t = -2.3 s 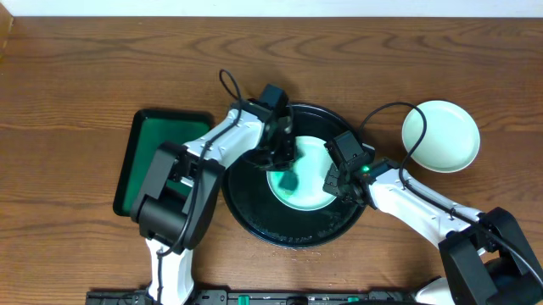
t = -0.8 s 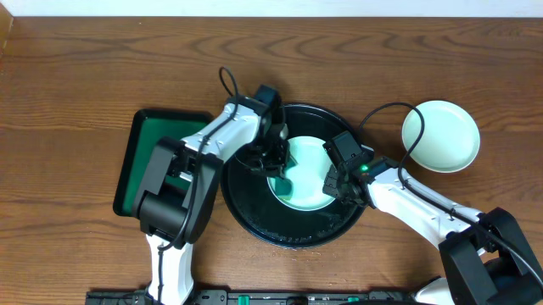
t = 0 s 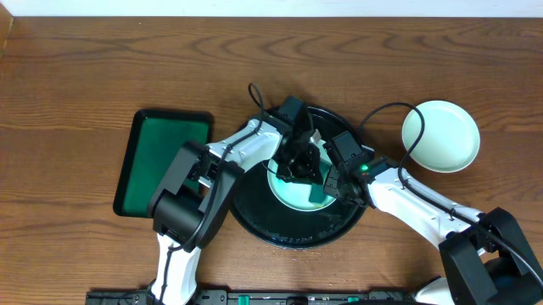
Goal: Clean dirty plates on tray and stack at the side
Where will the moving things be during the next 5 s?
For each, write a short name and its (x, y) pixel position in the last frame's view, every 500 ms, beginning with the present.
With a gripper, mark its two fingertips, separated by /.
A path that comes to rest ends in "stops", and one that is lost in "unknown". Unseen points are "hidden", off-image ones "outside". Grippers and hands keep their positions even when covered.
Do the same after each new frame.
green sponge: (320, 181) (300, 159) (279, 166) (267, 176) (265, 177) (264, 162) (263, 144) (266, 133) (284, 154) (287, 163) (272, 158)
pale green plate: (304, 174) (304, 174) (296, 176) (290, 180) (288, 181) stops
round black tray: (294, 175) (294, 175) (288, 178) (283, 184) (283, 185) (283, 183) stops
robot's left gripper: (318, 181)/(320, 180) (292, 159)/(294, 159) (268, 166)/(270, 166) (257, 179)/(260, 179) (259, 176)/(261, 176) (263, 163)/(265, 163) (258, 122)/(260, 123) (264, 123)/(266, 124) (293, 149)/(295, 150) (295, 168)/(297, 169) (262, 152)/(264, 153)
robot's right gripper: (340, 190)/(340, 190) (340, 191)/(340, 191) (333, 192)/(333, 192) (327, 195)/(327, 195) stops

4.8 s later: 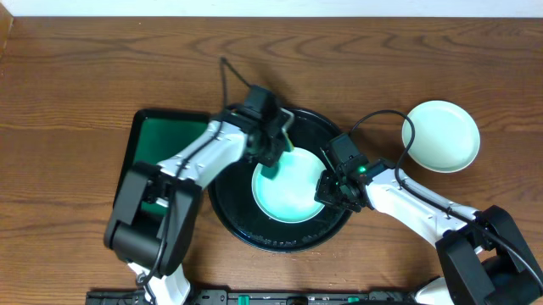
green sponge: (275, 158) (268, 159) (265, 169) (269, 178) (277, 186) (279, 182) (276, 181) (247, 178) (217, 179) (196, 183) (192, 185)
pale green plate: (289, 185) (289, 185) (289, 187) (292, 192) (298, 197) (303, 197) (300, 194) (295, 191) (297, 189) (300, 185) (321, 173)
round black tray: (283, 179) (283, 180) (283, 183) (285, 188) (289, 193) (295, 193) (292, 191) (288, 189) stops
robot's left gripper: (269, 152)/(271, 152) (264, 156)/(266, 156) (261, 166)/(263, 167) (265, 180)/(267, 181) (270, 184)/(273, 186) (280, 176)/(282, 177) (273, 174)/(276, 175) (256, 172)/(258, 172) (188, 179)/(190, 178) stops
robot's right gripper: (326, 199)/(326, 199) (326, 198)/(326, 198) (326, 197)/(326, 197) (330, 197)/(330, 197) (334, 198)/(334, 198) (340, 201)/(340, 201) (336, 195)/(336, 195) (331, 192)/(331, 192) (324, 182)/(324, 182) (331, 167)/(331, 167) (347, 151)/(347, 151)

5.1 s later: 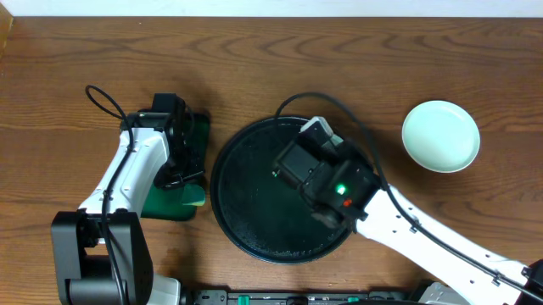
green sponge: (192, 185) (192, 185) (192, 185) (192, 185) (192, 185) (192, 185) (192, 185) (192, 185) (190, 184) (175, 177) (165, 172)
pale green plate: (326, 169) (333, 158) (335, 153) (311, 159) (363, 139) (434, 131) (451, 134) (436, 125) (432, 126) stops
pale green plate: (441, 136) (441, 136) (441, 136) (441, 136) (441, 136) (441, 136) (439, 134) (434, 129) stops
robot's left gripper: (187, 183)/(189, 182) (187, 183)/(189, 182) (187, 183)/(189, 182) (187, 183)/(190, 182) (187, 184)/(189, 183) (187, 183)/(190, 182) (187, 183)/(190, 182) (187, 183)/(190, 182) (187, 183)/(189, 182) (170, 172)/(173, 171) (152, 172)/(175, 163)
robot's right gripper: (350, 148)/(350, 148) (346, 141)/(346, 141) (345, 139)/(345, 139) (329, 153)/(329, 153) (394, 136)/(394, 136) (497, 158)/(497, 158) (483, 154)/(483, 154) (453, 136)/(471, 155) (444, 131)/(476, 159) (439, 120)/(480, 144) (378, 138)/(423, 147)

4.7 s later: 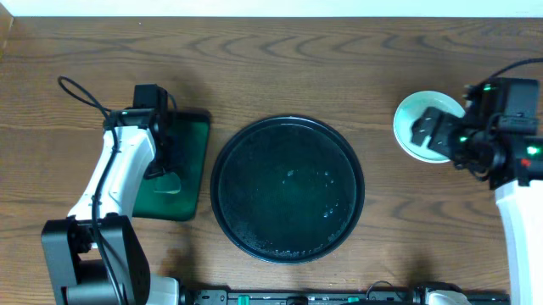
robot's left gripper: (159, 170)/(166, 167) (155, 172)/(179, 162) (138, 157)/(167, 147) (105, 211)/(146, 209) (112, 244)/(162, 243) (115, 250)/(164, 250) stops
robot's right gripper: (410, 127)/(453, 146) (367, 145)/(412, 147) (387, 174)/(439, 150) (407, 207)/(465, 171) (409, 215)/(465, 181) (408, 231)/(460, 197) (406, 234)/(456, 199) (405, 242)/(454, 206) (404, 221)/(459, 188) (380, 197)/(432, 167) (368, 185)/(418, 159)

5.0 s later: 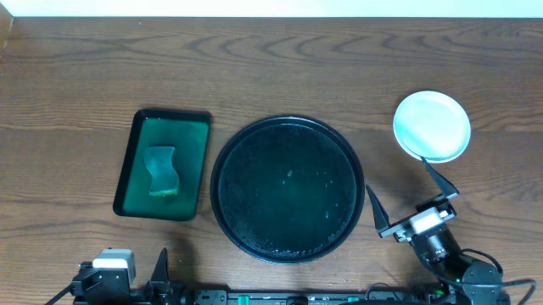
robot's left gripper: (115, 250)/(165, 250) (115, 250)/(165, 250) (115, 250)/(165, 250) (115, 250)/(165, 250) (115, 250)/(165, 250) (114, 250)/(164, 249) (101, 170)/(157, 172) (165, 163)/(209, 178) (173, 169)/(210, 176) (172, 173)/(203, 172) (172, 177)/(201, 172)
robot's right gripper: (368, 185)/(418, 159) (375, 178)/(424, 158) (372, 184)/(413, 172) stops

